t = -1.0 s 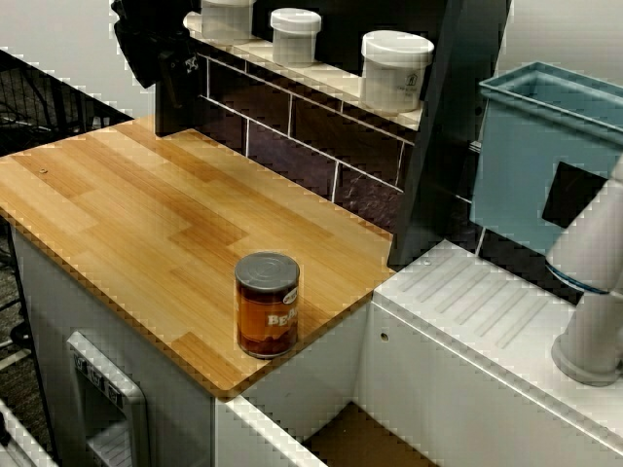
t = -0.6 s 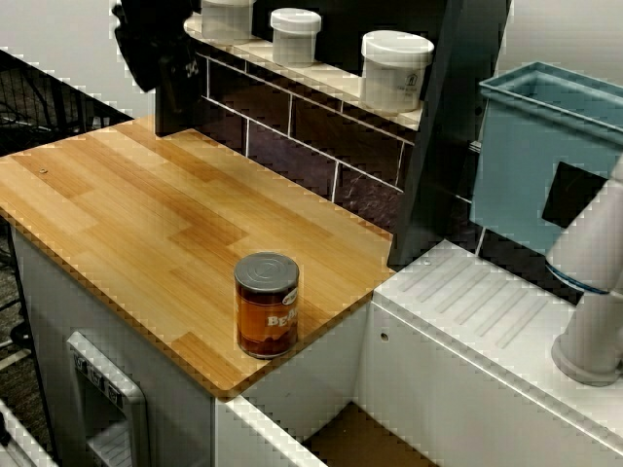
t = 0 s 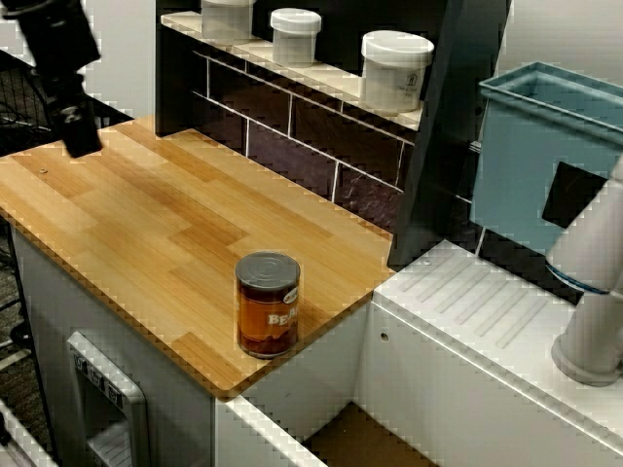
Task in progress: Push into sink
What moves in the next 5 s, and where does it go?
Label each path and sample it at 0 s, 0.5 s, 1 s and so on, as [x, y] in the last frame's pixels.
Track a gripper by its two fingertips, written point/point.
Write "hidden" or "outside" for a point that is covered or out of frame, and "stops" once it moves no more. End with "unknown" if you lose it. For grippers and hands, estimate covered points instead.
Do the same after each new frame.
orange can of beans: [267, 306] [267, 306] [267, 306] [267, 306] [275, 308] [285, 311] [313, 353] [424, 445] [446, 463] stops
black robot gripper: [85, 155]/[86, 128] [74, 215]/[94, 181] [109, 263]/[138, 224] [150, 289]/[184, 246] [189, 304]/[224, 258] [229, 315]/[262, 268] [276, 329]/[305, 283] [307, 331]/[332, 286] stops

